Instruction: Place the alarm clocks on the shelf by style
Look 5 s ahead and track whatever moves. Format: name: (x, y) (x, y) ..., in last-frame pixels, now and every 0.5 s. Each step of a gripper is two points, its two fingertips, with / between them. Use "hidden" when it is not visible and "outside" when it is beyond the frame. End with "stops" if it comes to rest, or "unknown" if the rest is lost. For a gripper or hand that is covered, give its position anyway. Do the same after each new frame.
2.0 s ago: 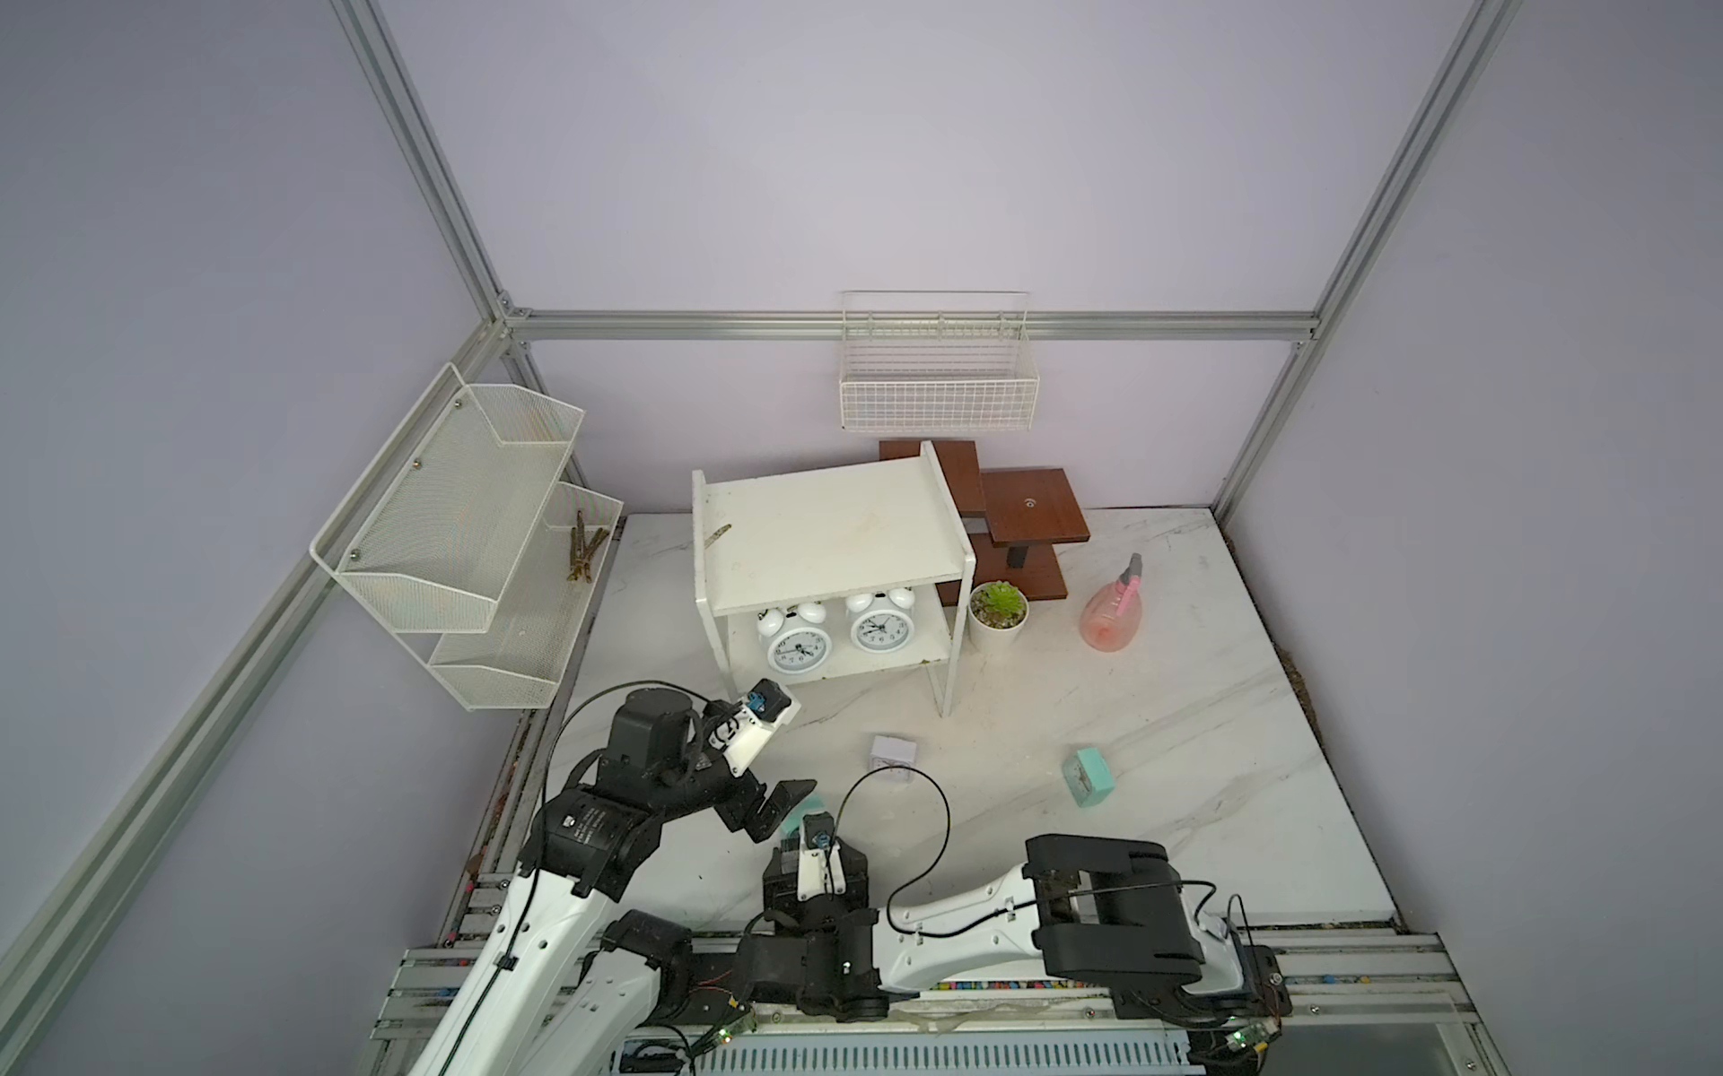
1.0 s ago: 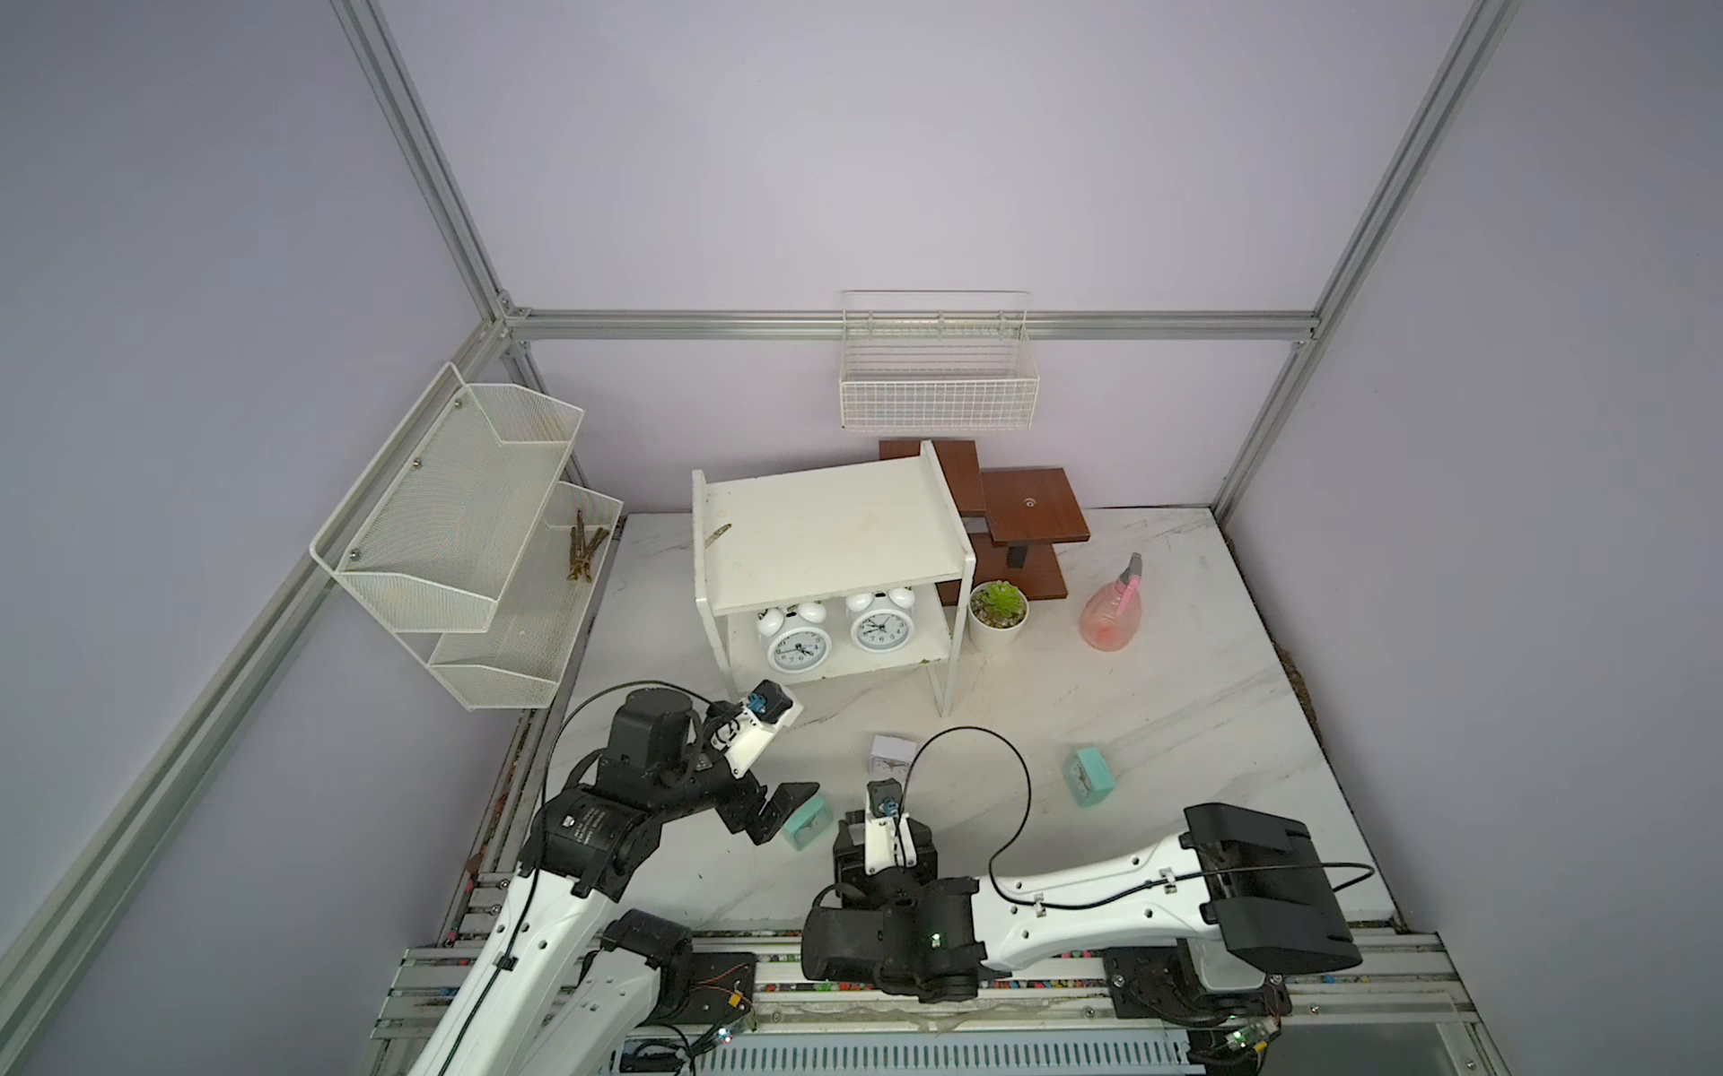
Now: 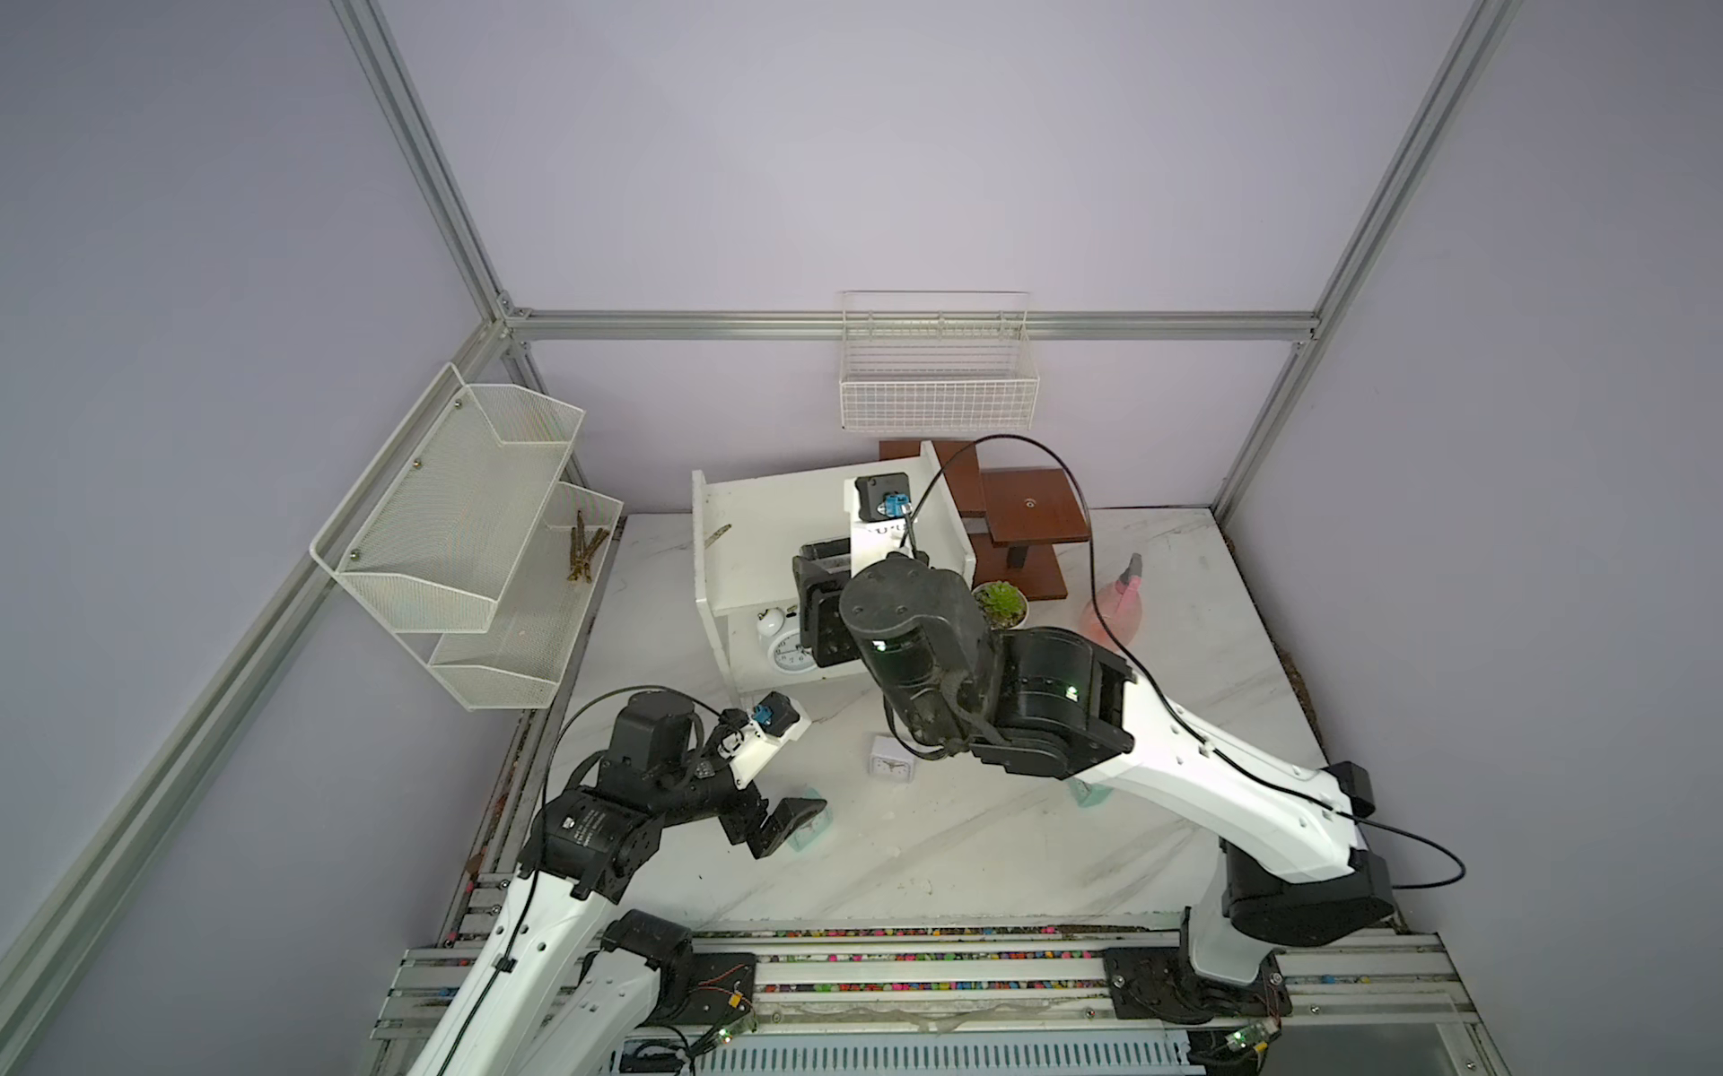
white square alarm clock: (840, 565) hidden hidden hidden hidden hidden hidden hidden (802, 516) stops
robot's right gripper: (797, 564)/(860, 551) (759, 530)/(816, 514) (760, 522)/(814, 509) (761, 516)/(813, 505) (768, 508)/(821, 499) (765, 507)/(827, 497) (750, 514)/(831, 500) (778, 562)/(867, 537) (849, 706)/(929, 672) (875, 775)/(945, 758) (840, 784)/(908, 784)

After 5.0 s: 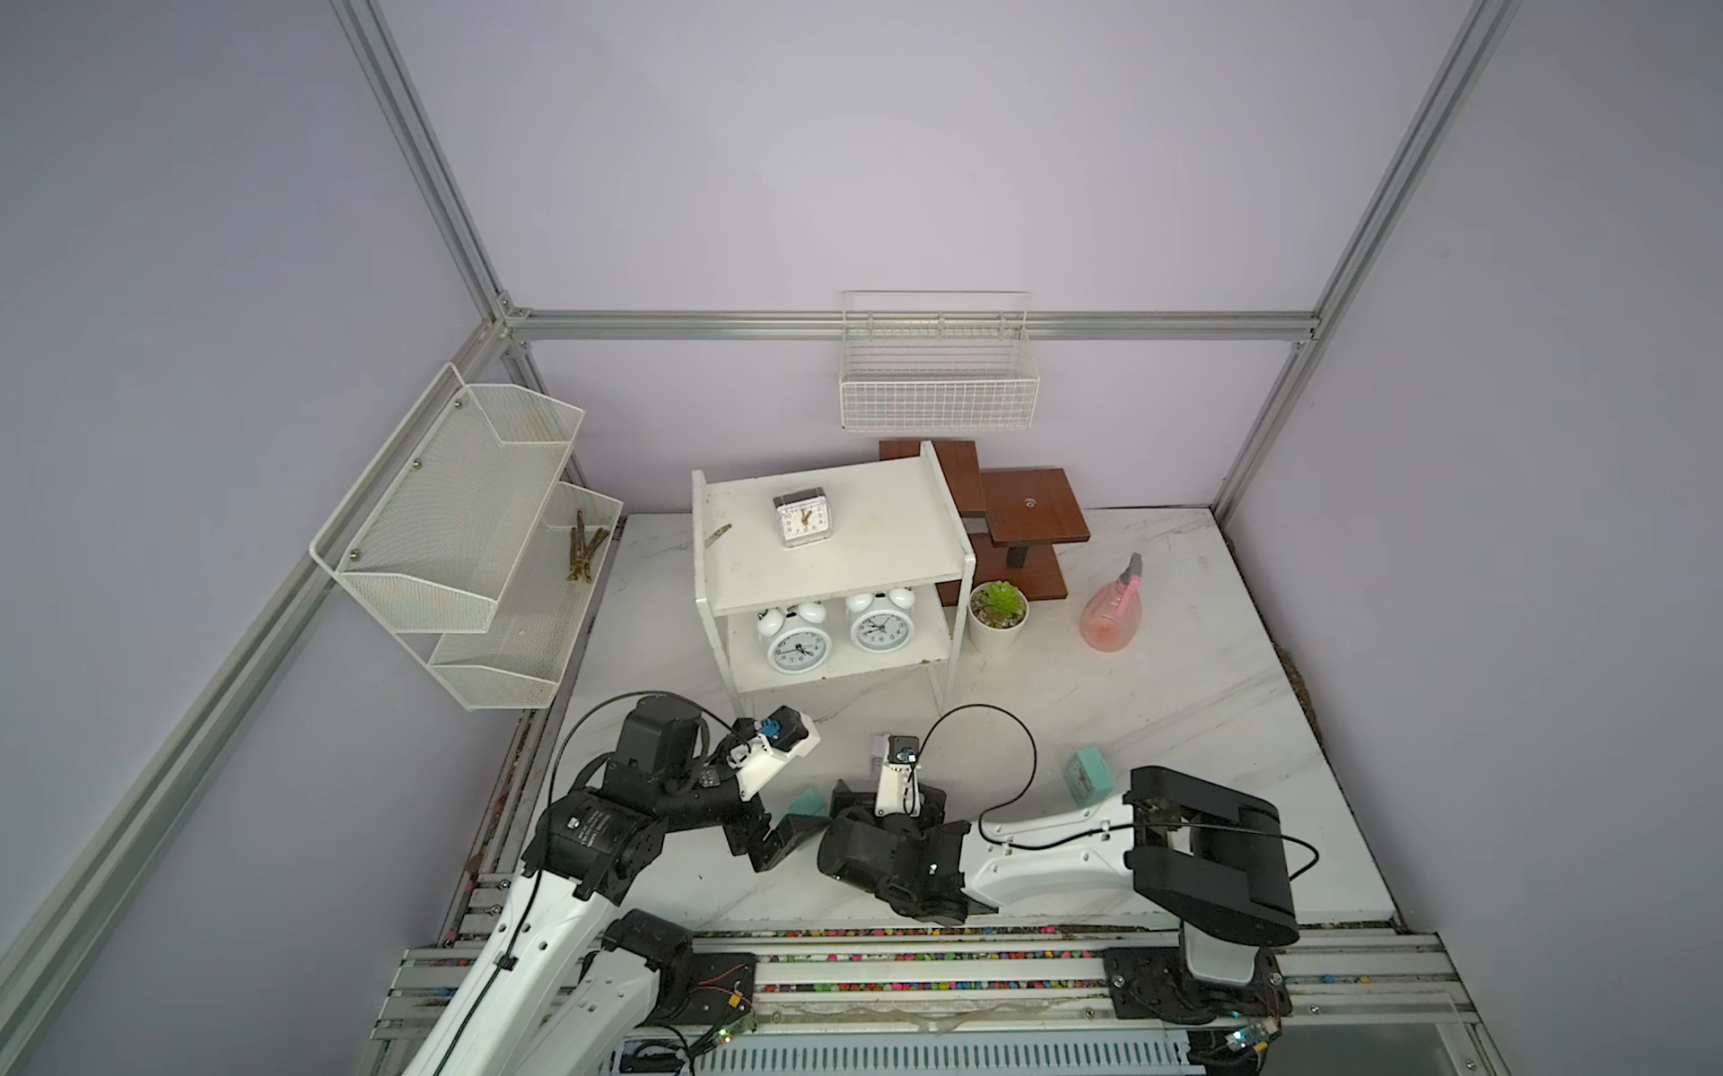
lilac square alarm clock: (891, 756) (891, 756) (891, 756) (891, 756) (893, 755) (900, 750) (913, 728) (913, 670) (899, 595) (888, 535) hidden
robot's right gripper: (840, 784)/(908, 784) (855, 771)/(922, 779) (858, 761)/(921, 769) (865, 762)/(918, 767) (873, 759)/(915, 762) (875, 759)/(917, 761) (885, 745)/(931, 744) (891, 713)/(942, 703) (892, 616)/(949, 603) (854, 546)/(909, 533) (872, 517)/(924, 506)

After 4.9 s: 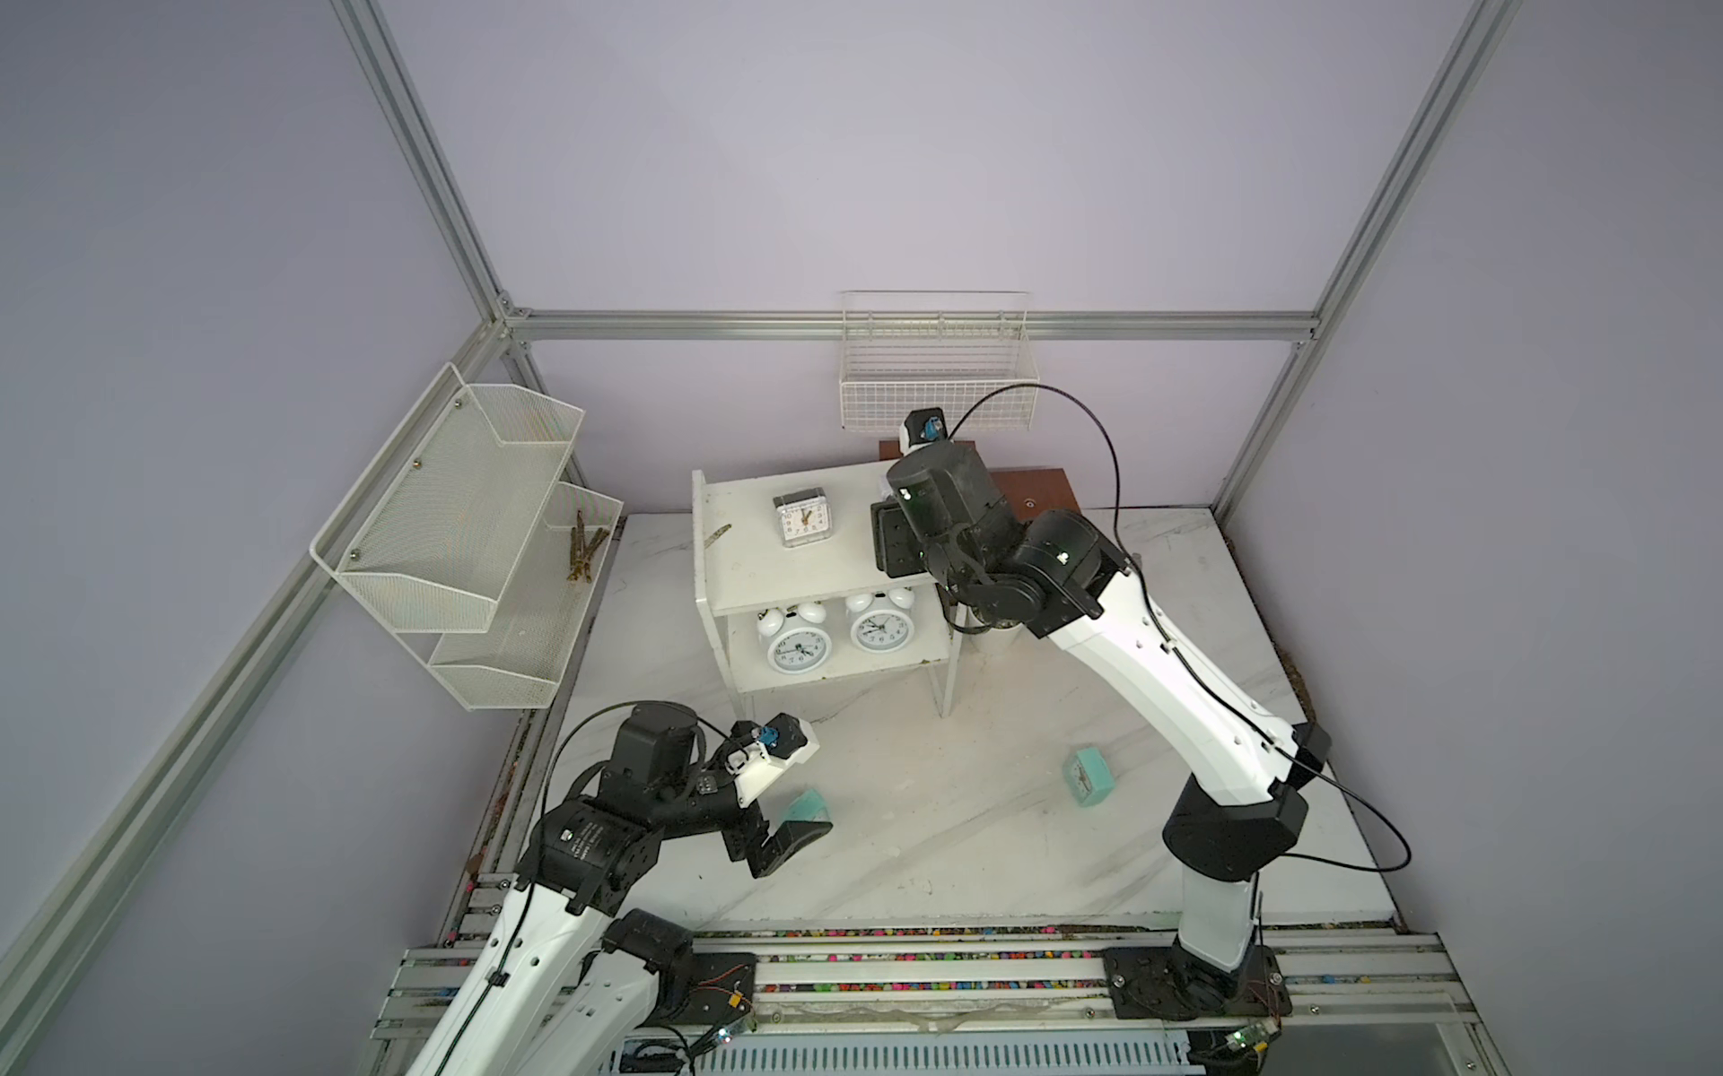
robot's right gripper: (875, 519)/(927, 509) (861, 509)/(912, 499) (861, 503)/(910, 495) (852, 505)/(915, 495) (857, 511)/(940, 497) (886, 628)/(964, 604) (887, 748)/(952, 714) (859, 825)/(912, 781) (818, 877)/(864, 821) (790, 863)/(838, 809) (777, 853)/(826, 800)

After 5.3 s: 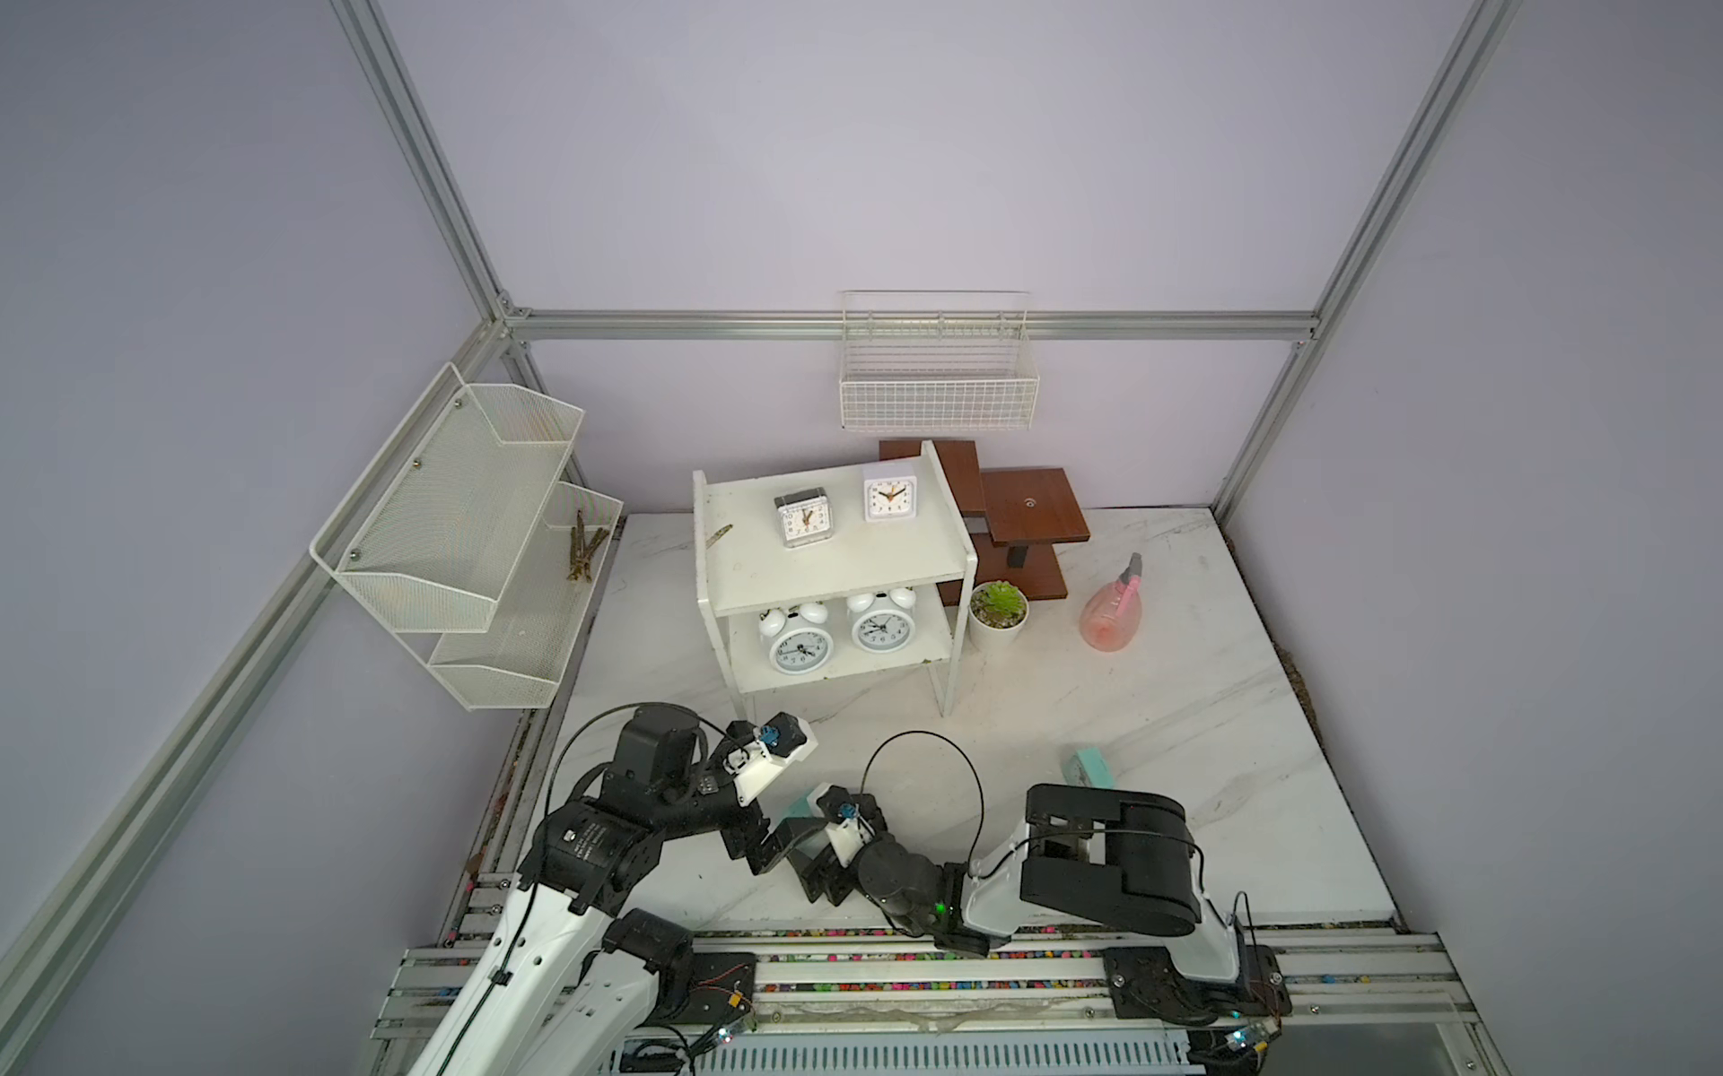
teal square alarm clock: (805, 818) (813, 819) (835, 803) (866, 752) (851, 678) (835, 604) (809, 570) (803, 552) stops
robot's left gripper: (791, 749)/(825, 821) (791, 749)/(825, 821) (790, 749)/(825, 822) (782, 743)/(821, 813) (780, 740)/(820, 809) (781, 740)/(821, 810) (774, 727)/(818, 798) stops
robot's right gripper: (780, 846)/(824, 799) (784, 839)/(818, 803) (818, 824)/(852, 792) (849, 768)/(889, 745) (858, 692)/(907, 673) (820, 621)/(878, 601) (774, 563)/(831, 547) (773, 564)/(827, 548) (775, 558)/(829, 544) (766, 561)/(835, 542) (774, 585)/(858, 557)

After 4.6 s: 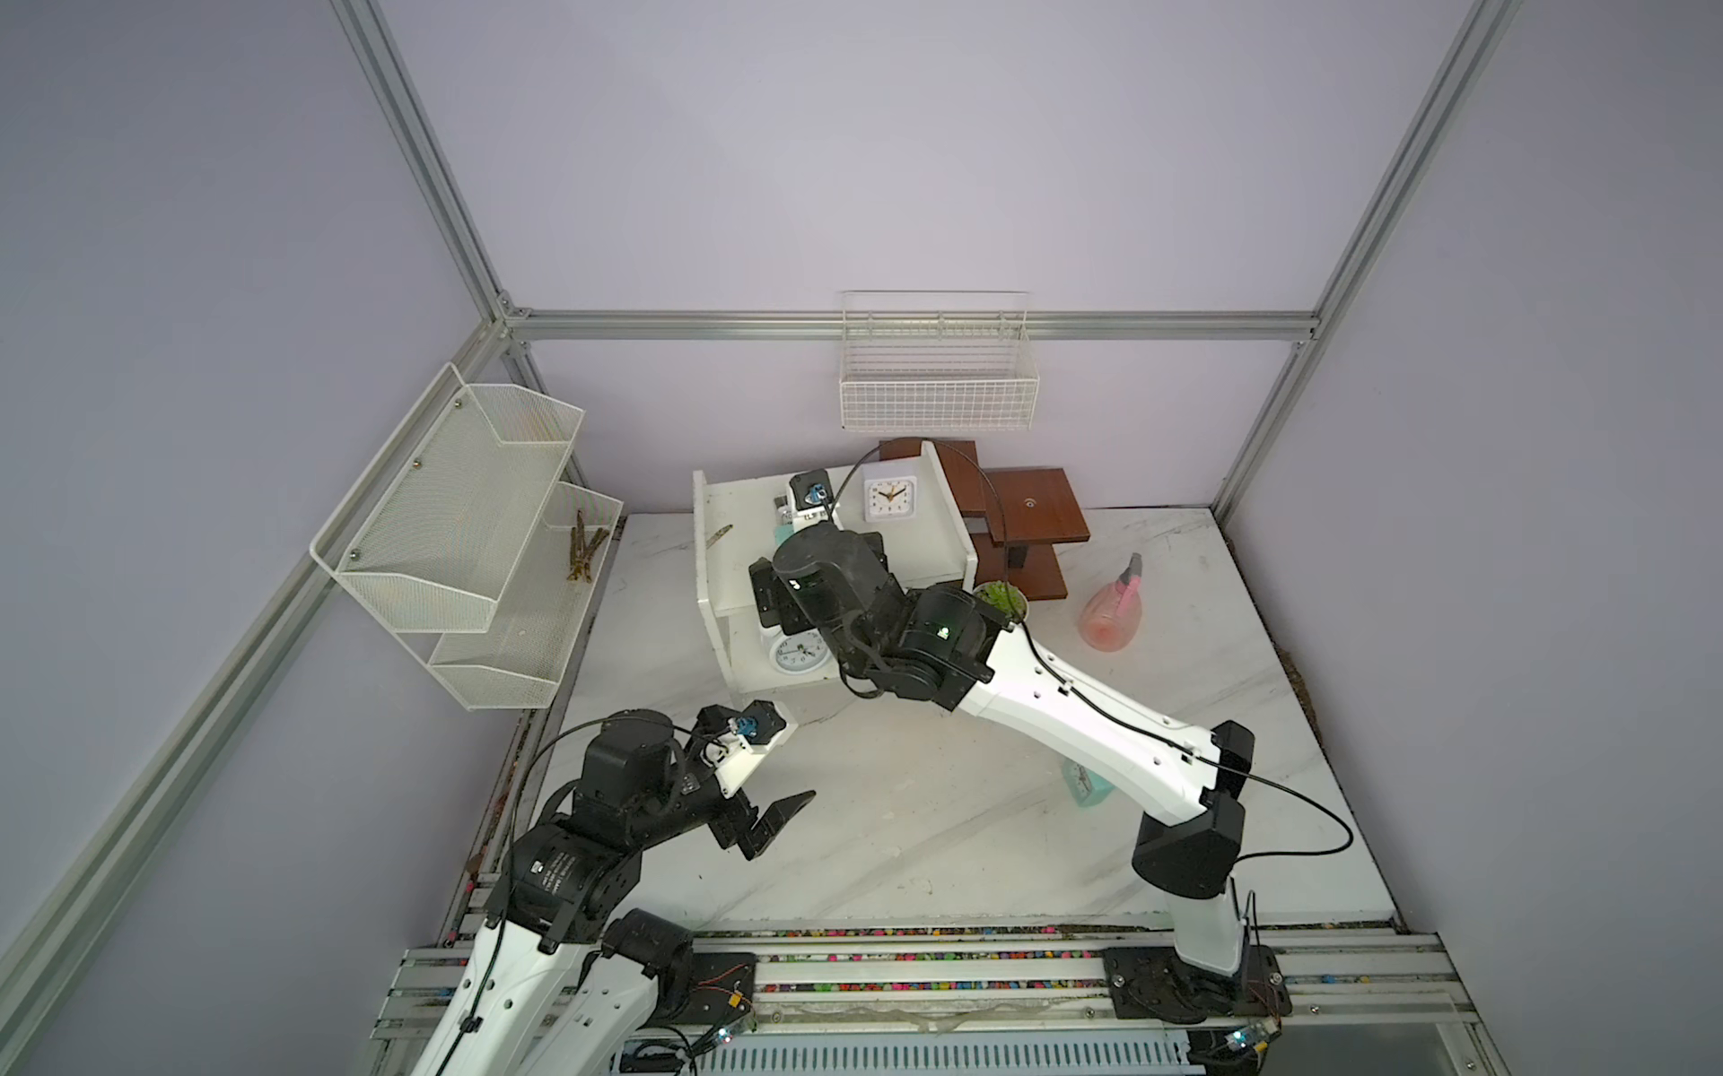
robot's right gripper: (761, 564)/(837, 542) (791, 595)/(876, 566) (905, 691)/(983, 672) (966, 759)/(1035, 772) (997, 784)/(1056, 826) (1029, 764)/(1078, 818) (1041, 750)/(1094, 803) (1058, 748)/(1106, 798) (1063, 744)/(1103, 787) (1067, 739)/(1100, 773) (1064, 732)/(1099, 762)

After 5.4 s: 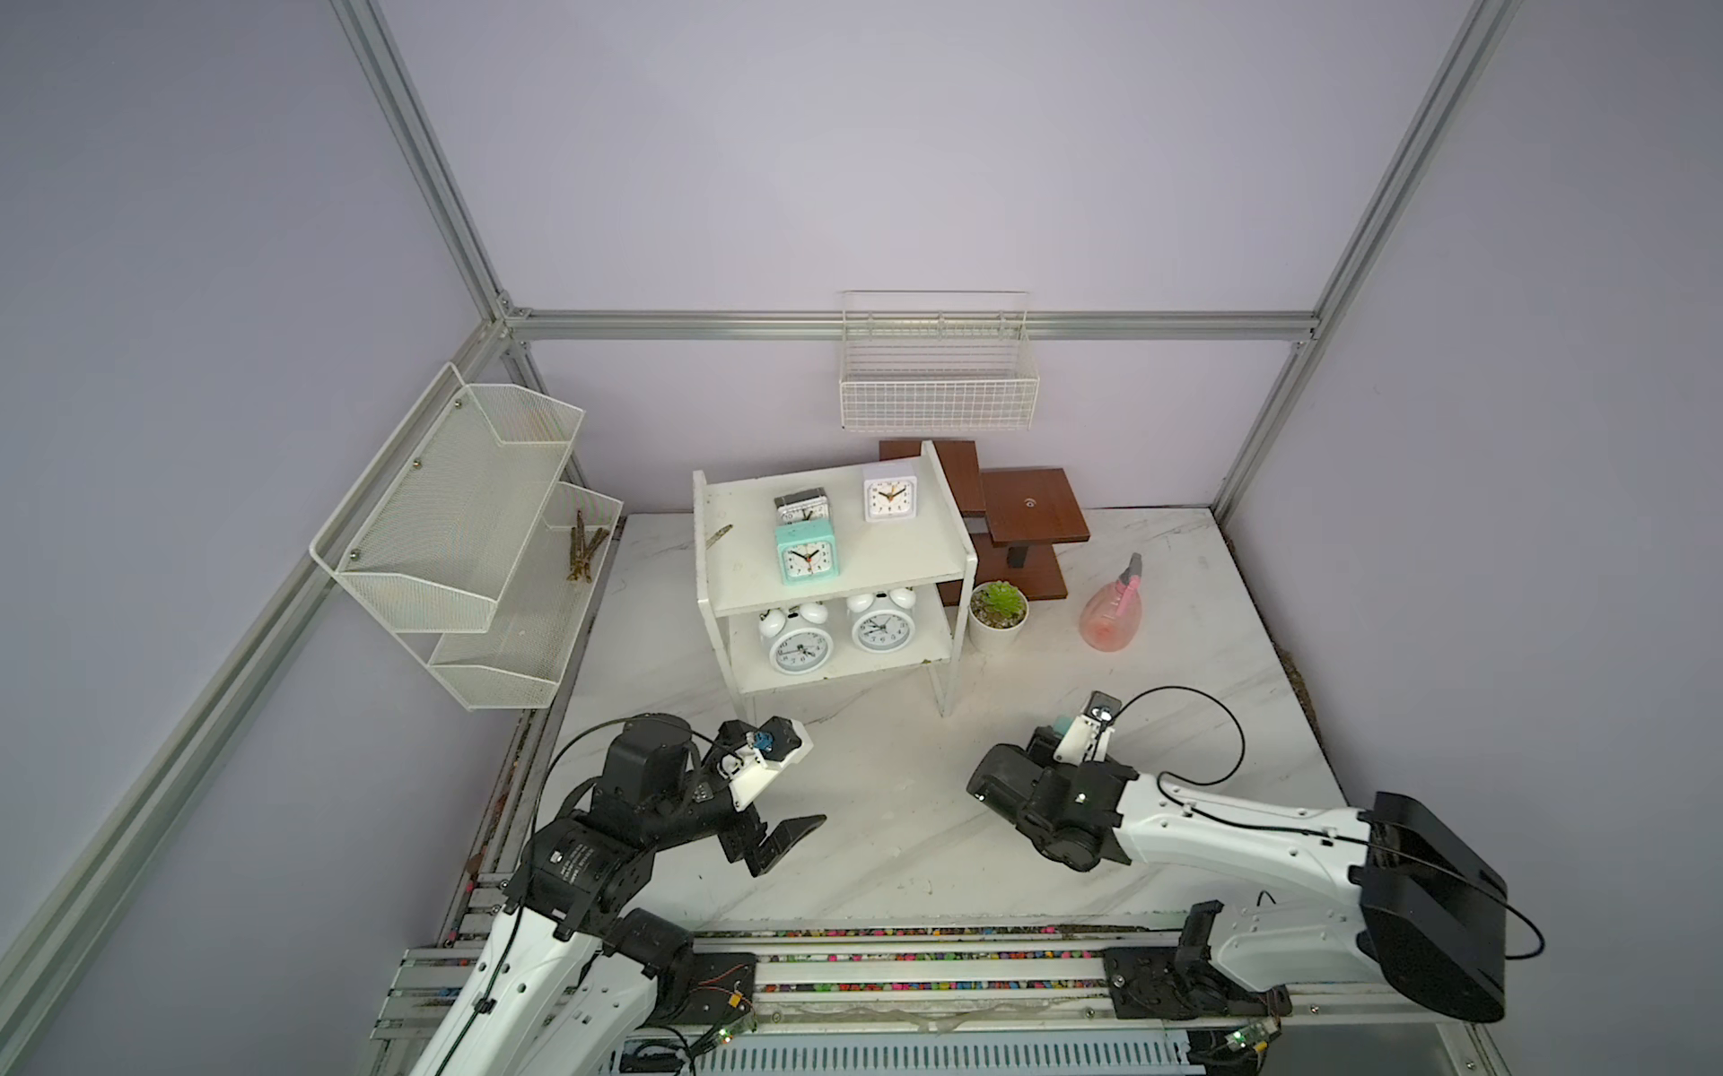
teal square alarm clock: hidden (1036, 718) (988, 660) (949, 593) (911, 548) (894, 530) stops
robot's right gripper: (1050, 732)/(1094, 751) (1013, 723)/(1058, 723) (954, 673)/(1003, 661) (912, 592)/(967, 575) (871, 541)/(925, 525) (866, 537)/(918, 521) (863, 540)/(914, 525) (861, 540)/(916, 525) (857, 548)/(938, 525) (998, 620)/(1080, 602) (1026, 710)/(1101, 699)

